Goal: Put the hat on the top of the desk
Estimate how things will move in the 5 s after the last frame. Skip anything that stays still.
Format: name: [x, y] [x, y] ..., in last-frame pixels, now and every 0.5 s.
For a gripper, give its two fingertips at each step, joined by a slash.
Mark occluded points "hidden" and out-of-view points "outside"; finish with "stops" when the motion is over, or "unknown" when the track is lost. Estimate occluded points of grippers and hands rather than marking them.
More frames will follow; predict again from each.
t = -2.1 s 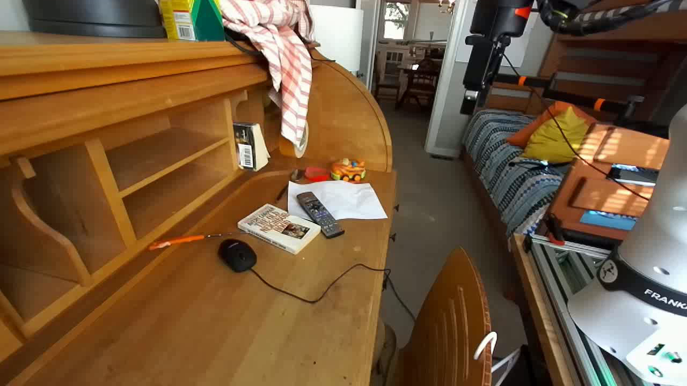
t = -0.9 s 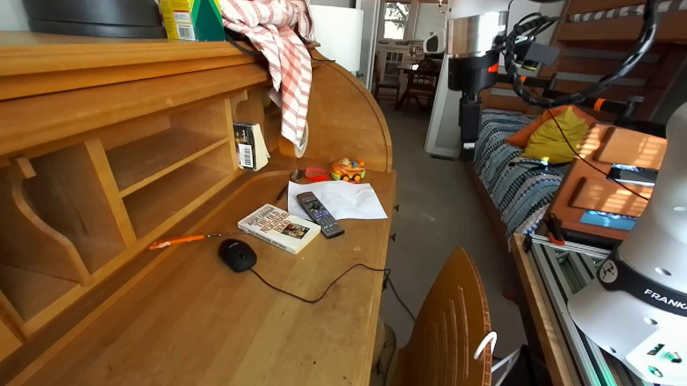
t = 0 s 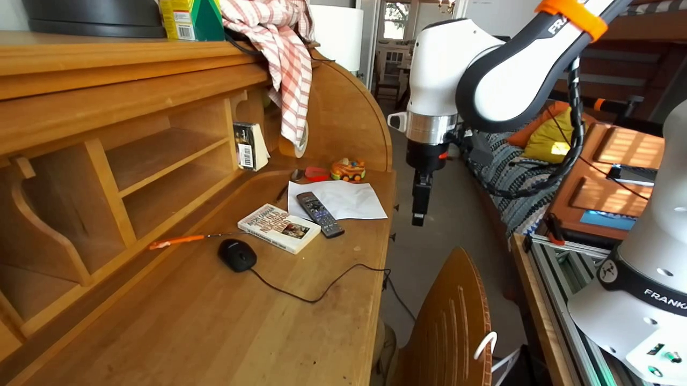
gripper: [419, 201]/[418, 224] [437, 234]/[435, 257] [444, 240]/[441, 263] [430, 254]/[430, 279] [427, 279]/[432, 307] [421, 285]/[424, 313] [411, 278]/[410, 301] [413, 290]/[414, 312] [409, 290]/[411, 312] [404, 284]/[402, 302] [429, 271]/[421, 282]

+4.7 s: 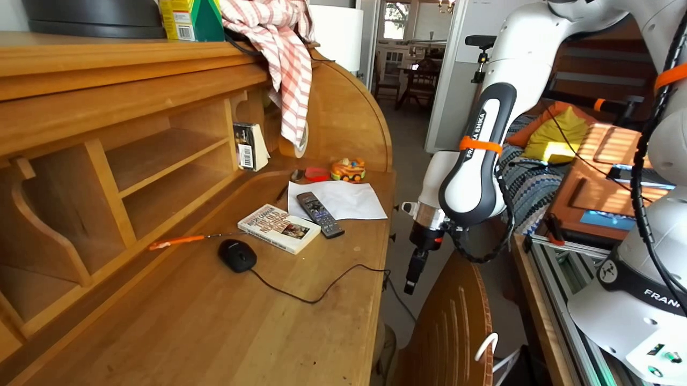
gripper: [413, 277]/[408, 292] [429, 260]/[418, 267] [430, 256]/[417, 262] [433, 251]/[420, 256] [430, 267]/[418, 270] [415, 281]/[402, 282] [409, 300]/[396, 301] [405, 299]/[392, 300] [398, 309]/[385, 309] [392, 318]/[381, 320] [387, 322]/[377, 324]

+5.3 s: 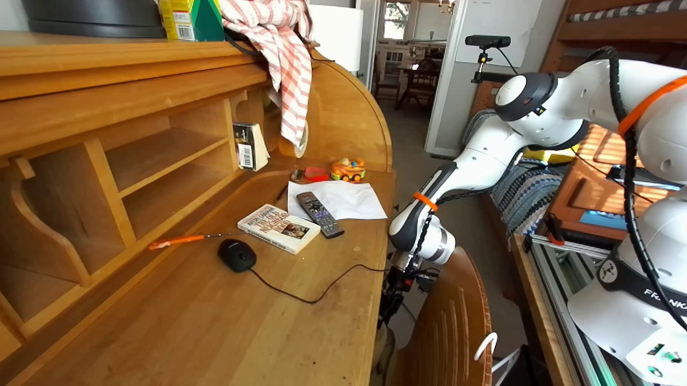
straw hat: [374, 353] [375, 352] [379, 348] [389, 328] [408, 299] [416, 271] [414, 261] [409, 245] [379, 198] [319, 147] [287, 96]
gripper: [384, 324]/[378, 326] [382, 326]/[381, 326] [386, 316]/[385, 316] [390, 288]/[389, 288] [407, 269]/[405, 269] [405, 246]/[403, 246] [401, 235]/[399, 235] [393, 224]/[391, 224] [358, 177]/[357, 177] [315, 117]/[313, 117] [286, 64]/[285, 63]

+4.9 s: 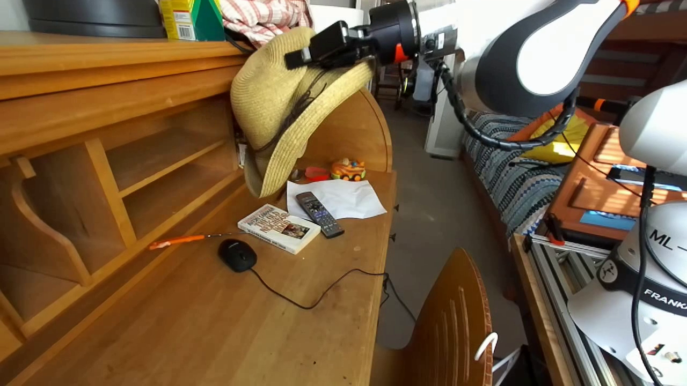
straw hat: [289, 103] [275, 53] [270, 13] hidden [295, 0] hidden hidden hidden hidden hidden hidden
gripper: [288, 69]/[287, 68] outside outside outside outside outside outside outside outside outside outside

